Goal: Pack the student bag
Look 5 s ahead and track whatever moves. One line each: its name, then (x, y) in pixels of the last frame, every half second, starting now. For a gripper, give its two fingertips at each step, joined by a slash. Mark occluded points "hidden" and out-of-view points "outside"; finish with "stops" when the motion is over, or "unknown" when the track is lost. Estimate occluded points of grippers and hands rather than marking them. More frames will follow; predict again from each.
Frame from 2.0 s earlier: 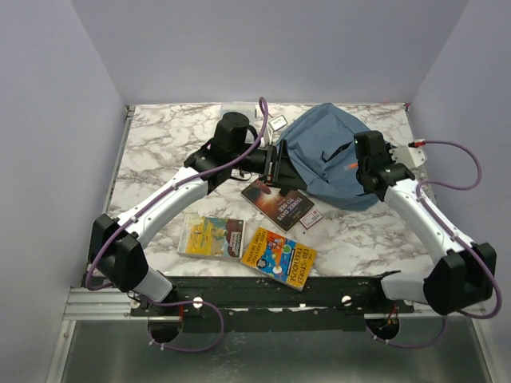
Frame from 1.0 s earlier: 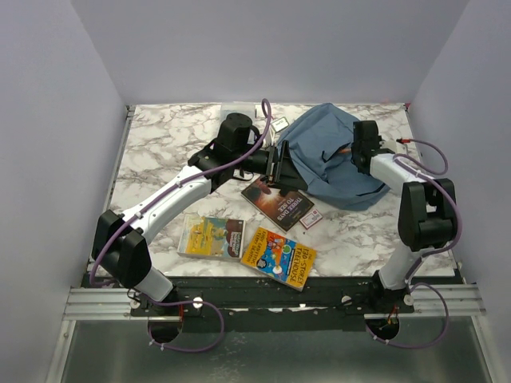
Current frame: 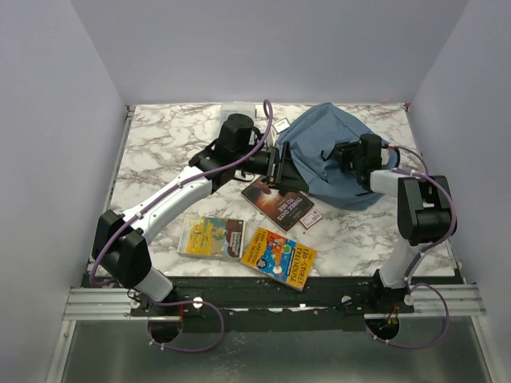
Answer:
robot's left gripper: (300, 190)/(309, 188) (302, 193)/(311, 192) (303, 193)/(311, 192) (303, 193)/(311, 192) (299, 188)/(307, 186) (293, 182)/(303, 180) stops
robot's right gripper: (335, 146)/(336, 156) (347, 154)/(348, 157) (340, 149)/(340, 149) (348, 159)/(354, 168) (311, 178)/(331, 189) (307, 209)/(322, 226) (308, 216)/(320, 230) (308, 214)/(320, 227) (308, 213)/(320, 226) (308, 214)/(318, 225) (308, 215)/(316, 224)

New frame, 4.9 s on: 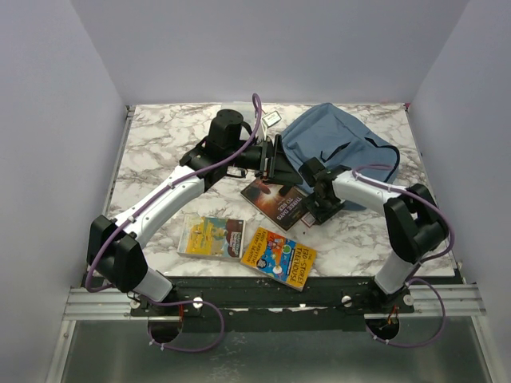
small red and white box: (311, 217) (311, 218) (316, 220) (327, 195) (344, 171) (347, 161) (343, 161) (340, 156) (337, 149) (334, 149) (331, 147)
robot's right gripper: (308, 215)/(316, 224) (309, 216)/(316, 225) (313, 223)/(321, 232) (315, 192)/(323, 198) (347, 171)/(357, 174) (340, 161)/(350, 159) (338, 168)/(346, 166) (338, 157)/(346, 155) (333, 147)/(340, 148) (331, 141)/(335, 147) (329, 137)/(327, 148)

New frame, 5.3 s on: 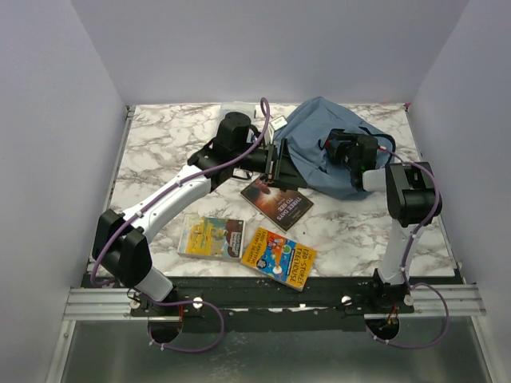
blue backpack: (334, 149) (334, 149) (333, 149) (334, 154) (337, 162) (340, 165) (342, 167) stops
robot's left gripper: (299, 187)/(307, 185) (300, 188)/(308, 186) (300, 188)/(309, 186) (294, 186)/(306, 186) (292, 188)/(305, 178) (291, 179)/(310, 163) (295, 181)/(313, 167) (294, 186)/(313, 175) (298, 185)/(318, 177) (303, 179)/(322, 173) (303, 185)/(320, 176)
robot's right gripper: (328, 131)/(325, 145) (327, 140)/(327, 144) (326, 142)/(330, 152) (331, 145)/(343, 153) (324, 191)/(328, 194) (327, 164)/(340, 169) (314, 156)/(320, 155) (318, 163)/(324, 162) (321, 164)/(321, 164) (325, 159)/(325, 159) (329, 155)/(329, 155)

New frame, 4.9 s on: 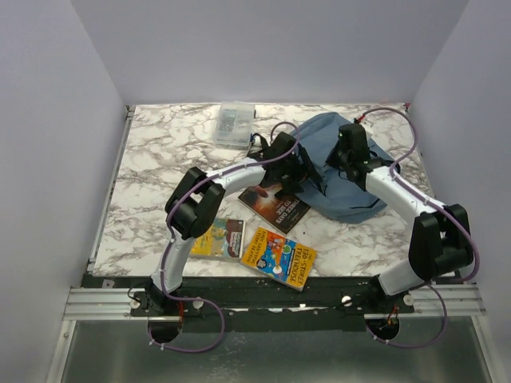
robot's left gripper: (303, 189)/(320, 179) (308, 181)/(321, 174) (301, 192)/(320, 183) (308, 187)/(321, 180) (307, 184)/(325, 179) (314, 172)/(325, 168) (313, 177)/(313, 176) stops
robot's right gripper: (330, 157)/(330, 157) (326, 157)/(326, 157) (325, 156)/(325, 156) (326, 154)/(326, 154) (326, 151)/(326, 151) (325, 151)/(325, 151) (347, 136)/(347, 136) (328, 142)/(330, 143) (308, 154)/(317, 154) (312, 159)/(323, 158) (313, 160)/(313, 160)

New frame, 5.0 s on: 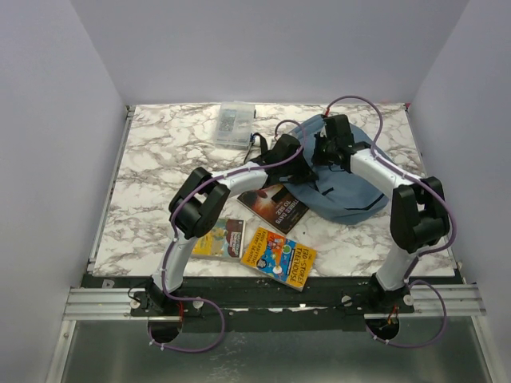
robot's left gripper: (316, 178)/(316, 178) (315, 178)/(316, 178) (315, 179)/(315, 178) (314, 179)/(315, 179) (312, 181)/(313, 180) (313, 181)/(313, 180) (310, 185)/(317, 179) (305, 178)/(318, 170) (307, 180)/(318, 173) (314, 186)/(319, 182) (318, 184)/(318, 184)
robot's right gripper: (313, 159)/(313, 159) (317, 159)/(317, 159) (318, 158)/(319, 158) (320, 156)/(320, 156) (349, 140)/(349, 140) (338, 140)/(340, 141) (319, 167)/(329, 176) (319, 162)/(323, 167) (322, 173)/(323, 176) (324, 185)/(324, 185) (326, 175)/(327, 178)

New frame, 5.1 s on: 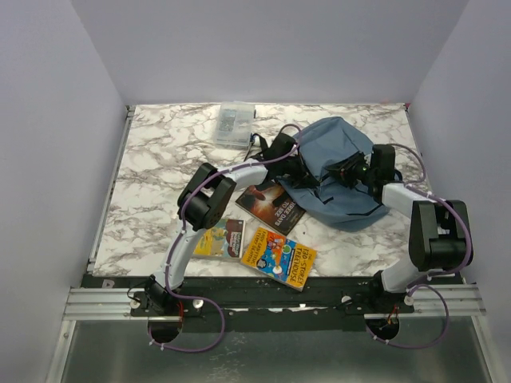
robot's left gripper: (318, 185)/(318, 185) (318, 183)/(318, 183) (319, 183)/(320, 183) (320, 183)/(320, 183) (320, 183)/(320, 182) (317, 182)/(325, 176) (322, 186)/(327, 182) (319, 184)/(319, 184) (315, 184)/(316, 184) (312, 187)/(312, 187) (312, 187)/(312, 187)
robot's right gripper: (326, 168)/(328, 173) (324, 167)/(331, 178) (321, 170)/(325, 181) (322, 173)/(322, 179) (323, 178)/(323, 178) (328, 167)/(328, 167) (329, 163)/(329, 163) (334, 164)/(334, 164) (358, 153)/(358, 153) (362, 149)/(363, 151) (334, 158)/(340, 166)

